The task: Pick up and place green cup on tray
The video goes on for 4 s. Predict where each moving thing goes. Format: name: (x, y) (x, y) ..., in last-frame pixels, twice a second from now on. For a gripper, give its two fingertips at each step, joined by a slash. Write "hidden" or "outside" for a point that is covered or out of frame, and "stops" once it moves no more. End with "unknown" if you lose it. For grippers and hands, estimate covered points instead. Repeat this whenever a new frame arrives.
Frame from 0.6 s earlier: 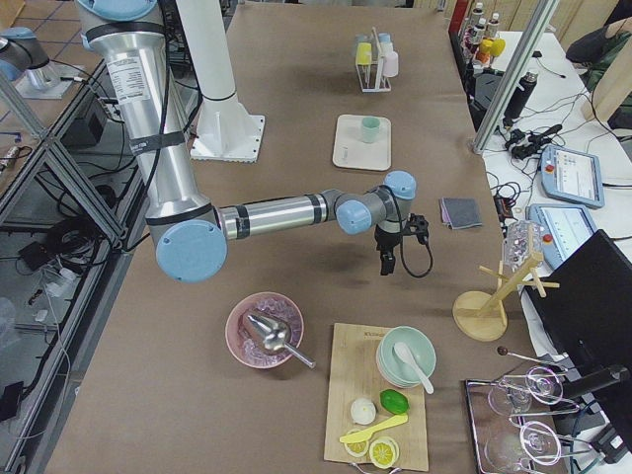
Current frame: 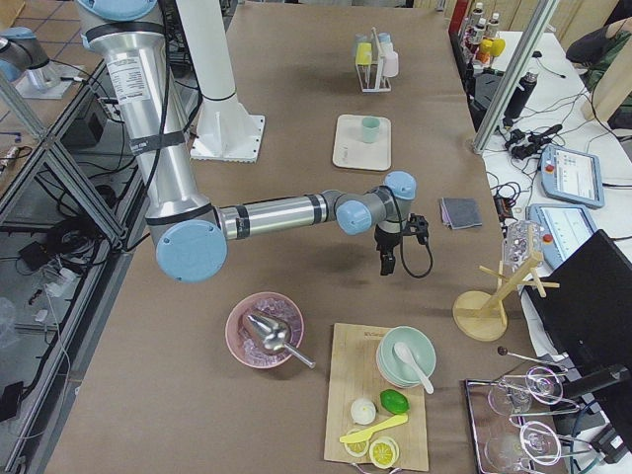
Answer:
robot's right gripper: (380, 251)/(384, 274) (380, 252)/(384, 274) (379, 252)/(383, 275) (376, 253)/(381, 276) (373, 254)/(377, 276) (387, 237)/(391, 260) (386, 248)/(392, 274) (371, 284)/(373, 315) (354, 308)/(352, 343)

